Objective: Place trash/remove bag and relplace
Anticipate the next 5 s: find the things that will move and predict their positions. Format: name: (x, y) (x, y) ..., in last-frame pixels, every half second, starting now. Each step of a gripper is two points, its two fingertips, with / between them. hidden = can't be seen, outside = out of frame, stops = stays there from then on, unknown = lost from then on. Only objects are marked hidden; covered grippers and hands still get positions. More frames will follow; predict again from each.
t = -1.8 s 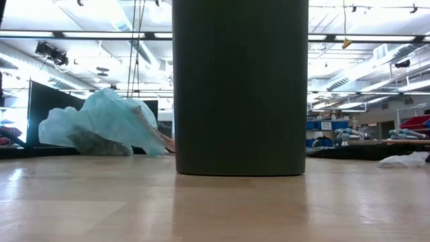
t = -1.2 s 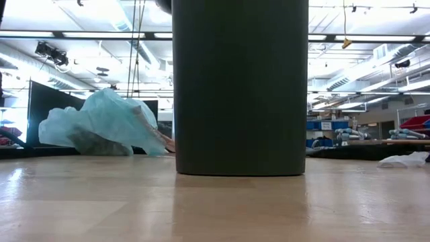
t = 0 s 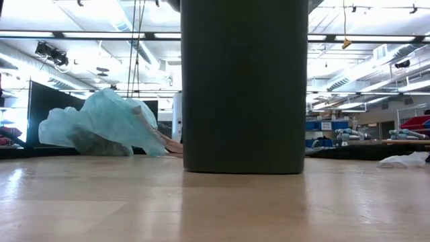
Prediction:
dark gray trash bin: (244, 83) (241, 82) (239, 81) (241, 82) (243, 82) (244, 82) (244, 82) (244, 81) (257, 81) (266, 81) (274, 81)
translucent trash bag with blue drawstring: (246, 3) (257, 7) (261, 9) (255, 9) (250, 8) (249, 8) (249, 8) (248, 9) (248, 10) (249, 12) (254, 14)
robot's left gripper: (189, 15)/(189, 15) (190, 17)/(190, 16) (191, 15)/(192, 15) (191, 15)/(192, 15) (191, 14)/(192, 14) (191, 14)/(192, 13) (191, 14)/(192, 13) (192, 14)/(192, 14) (192, 19)/(193, 19) (188, 23)/(189, 23) (189, 27)/(190, 27)
robot's right gripper: outside outside outside outside outside outside (223, 3)/(222, 3) (223, 11)/(223, 11) (214, 30)/(214, 30) (223, 29)/(223, 29) (233, 44)/(233, 44)

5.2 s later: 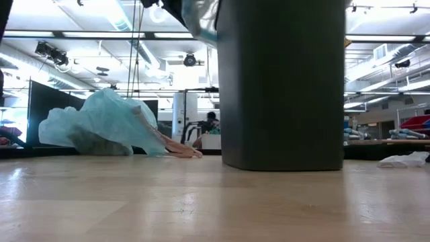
dark gray trash bin: (282, 82) (287, 82) (287, 82) (287, 82) (274, 82) (261, 81) (262, 80) (262, 81) (262, 81) (261, 82) (257, 81)
translucent trash bag with blue drawstring: (259, 15) (265, 16) (265, 16) (265, 16) (258, 17) (251, 19) (258, 17) (259, 17) stops
robot's left gripper: (196, 34)/(197, 34) (200, 48)/(201, 48) (201, 49)/(202, 49) (200, 50)/(202, 50) (199, 55)/(200, 55) (181, 58)/(181, 58) (175, 33)/(175, 33) (188, 51)/(189, 51) (191, 52)/(192, 52) (200, 34)/(201, 34) (194, 42)/(194, 42)
robot's right gripper: (236, 44)/(236, 44) (254, 20)/(254, 21) (291, 21)/(291, 21) (307, 21)/(307, 21) (290, 30)/(290, 30) (284, 54)/(284, 54) (293, 45)/(293, 45) (324, 5)/(324, 5) outside (318, 13)/(318, 13) (325, 31)/(325, 31)

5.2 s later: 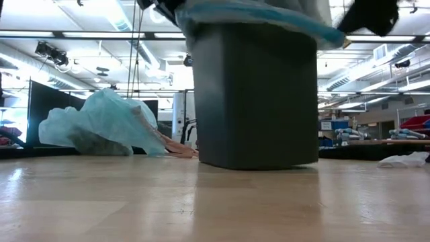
translucent trash bag with blue drawstring: (262, 20) (270, 20) (266, 21) (262, 22) (261, 27) (261, 30) (262, 30) (262, 30) (262, 30) (260, 34) (258, 38)
robot's left gripper: (193, 37)/(194, 37) (203, 7)/(204, 6) (205, 8)/(208, 5) (166, 15)/(180, 5) (136, 36)/(151, 35) (124, 54)/(141, 51) (150, 31)/(170, 17) (149, 63)/(164, 38) (177, 42)/(191, 11) (193, 55)/(205, 31) (184, 100)/(193, 87)
robot's right gripper: (334, 19)/(334, 19) outside outside outside outside (292, 47)/(292, 47) (301, 16)/(301, 16) outside outside outside outside

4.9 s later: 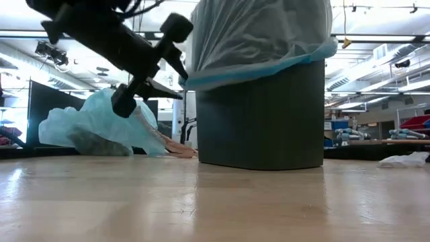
dark gray trash bin: (260, 82) (265, 82) (272, 82) (273, 82) (271, 83) (278, 83) (285, 83) (284, 82) (283, 82) (282, 82) (276, 80)
translucent trash bag with blue drawstring: (257, 38) (261, 39) (269, 39) (271, 44) (270, 49) (275, 48) (279, 46) (276, 45) (273, 44) (269, 43) (263, 32)
robot's left gripper: (183, 95)/(193, 82) (187, 106)/(197, 94) (203, 80)/(211, 67) (201, 91)/(210, 79) (199, 98)/(209, 87) (203, 98)/(212, 88) (213, 96)/(221, 83) (215, 90)/(222, 79) (197, 65)/(202, 58) (178, 81)/(182, 77) (166, 56)/(171, 54)
robot's right gripper: outside outside (343, 22)/(343, 22) (333, 70)/(333, 70) (337, 62)/(337, 62) (369, 19)/(369, 19) outside outside (256, 18)/(256, 18) (245, 53)/(245, 53) (244, 72)/(244, 72)

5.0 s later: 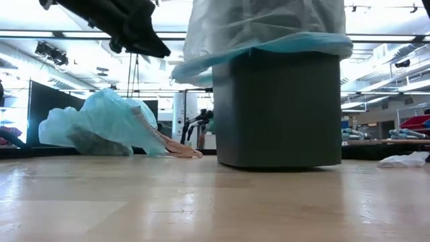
translucent trash bag with blue drawstring: (263, 32) (259, 29) (263, 32) (267, 33) (271, 25) (271, 27) (269, 29) (263, 27) (263, 32) (265, 36) (261, 33)
robot's left gripper: (166, 56)/(171, 54) (170, 49)/(175, 44) (181, 85)/(186, 83) (196, 106)/(202, 104) (201, 82)/(206, 79) (200, 82)/(205, 79) (200, 83)/(205, 79) (193, 51)/(199, 45) (185, 76)/(190, 72) (187, 71)/(192, 69) (187, 61)/(192, 56)
robot's right gripper: (244, 72)/(244, 72) (247, 88)/(247, 88) (244, 71)/(244, 71) (243, 63)/(243, 63) (245, 41)/(245, 41) (234, 41)/(235, 44) (234, 22)/(235, 25) outside/(245, 2) outside outside (335, 28)/(339, 32)

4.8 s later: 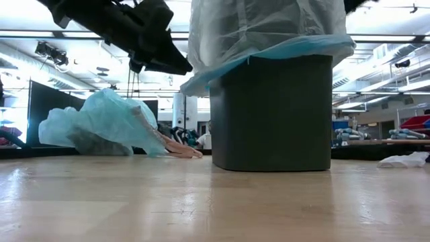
translucent trash bag with blue drawstring: (265, 36) (255, 29) (258, 31) (260, 34) stops
crumpled white tissue: (404, 160) (404, 160) (404, 160) (404, 160) (404, 160) (404, 160) (404, 160) (396, 161) (394, 154) (384, 137) (359, 121)
robot's left gripper: (187, 73)/(192, 70) (177, 39)/(181, 32) (167, 58)/(171, 52) (164, 14)/(168, 4) (142, 38)/(148, 31) (142, 44)/(147, 35) (145, 40)/(150, 29) (148, 34)/(154, 23) (147, 36)/(153, 24) (139, 45)/(146, 37) (136, 60)/(142, 58)
robot's right gripper: (324, 5)/(328, 9) (366, 65)/(368, 69) outside/(427, 108) outside (429, 120)/(425, 124) outside/(427, 136) (428, 150)/(425, 150) (405, 157)/(401, 156) (406, 158)/(406, 158) (397, 129)/(397, 129) (369, 113)/(369, 113)

